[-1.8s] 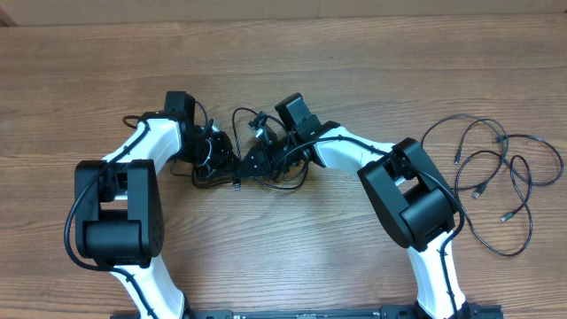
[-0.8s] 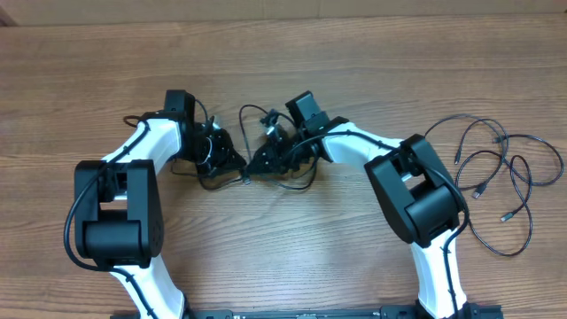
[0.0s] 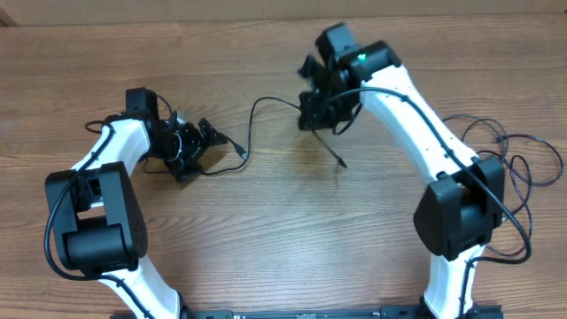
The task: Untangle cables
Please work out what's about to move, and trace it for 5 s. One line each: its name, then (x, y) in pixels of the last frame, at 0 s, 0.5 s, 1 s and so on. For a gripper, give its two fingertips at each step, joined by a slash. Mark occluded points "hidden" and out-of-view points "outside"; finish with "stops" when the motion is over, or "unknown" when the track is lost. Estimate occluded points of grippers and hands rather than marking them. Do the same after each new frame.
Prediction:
short black USB cable: (261, 135) (273, 149) (275, 151) (269, 154) (266, 157) (270, 156) (284, 156) (317, 144) (375, 107) (413, 86) (423, 90)
robot's left gripper: (203, 170)/(225, 142) (208, 169)/(208, 169) (235, 174)/(236, 174) (244, 176)/(244, 176) (250, 178)/(250, 178) (255, 177)/(255, 177) (255, 168)/(255, 168) (225, 142)/(225, 141) (211, 146)/(214, 143) stops
robot's right gripper: (302, 129)/(302, 129) (290, 122)/(306, 120) (283, 143)/(310, 145) (252, 159)/(278, 167) (248, 158)/(270, 167) (265, 165)/(265, 165) (277, 166)/(277, 166) (295, 135)/(295, 135) (362, 69)/(362, 69) (449, 75)/(449, 75) (433, 86)/(464, 88)

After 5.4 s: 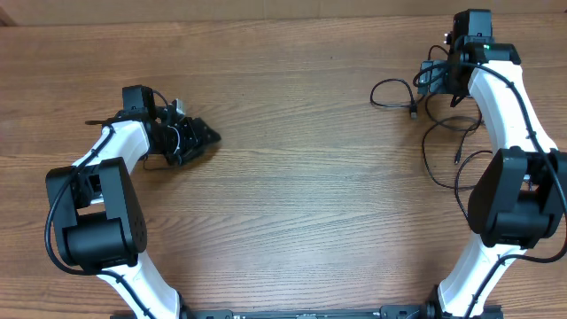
robot's left gripper: (204, 152)/(221, 137) (205, 154)/(228, 133) (192, 149)/(231, 144) stops

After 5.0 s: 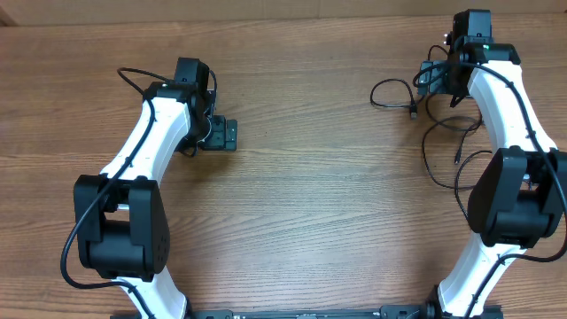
robot's left gripper: (191, 147)/(231, 145) (194, 137)/(235, 136) (189, 114)/(238, 117) (200, 127)/(244, 130) (210, 143)/(250, 149) (198, 169)/(239, 174) (185, 192)/(226, 192) (154, 189)/(200, 186) stops

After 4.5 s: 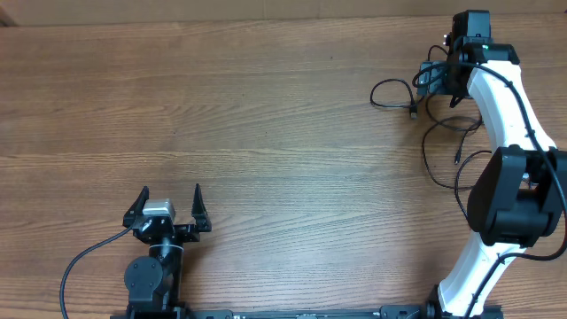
robot's right gripper: (426, 86)/(469, 89) (426, 86)/(469, 89) (426, 86)/(469, 89) (429, 81)/(474, 84) (476, 33)/(536, 41) (509, 27)/outside (469, 93)/(531, 101) (436, 135)/(490, 138) (433, 138)/(487, 141) (399, 149)/(445, 141) (382, 168)/(424, 156)

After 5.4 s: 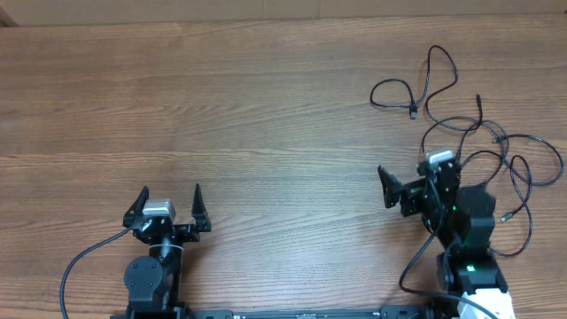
robot's right gripper: (381, 170)/(423, 155) (381, 178)/(423, 163) (381, 182)/(423, 167) (387, 189)/(432, 176) (395, 185)/(443, 172) stops

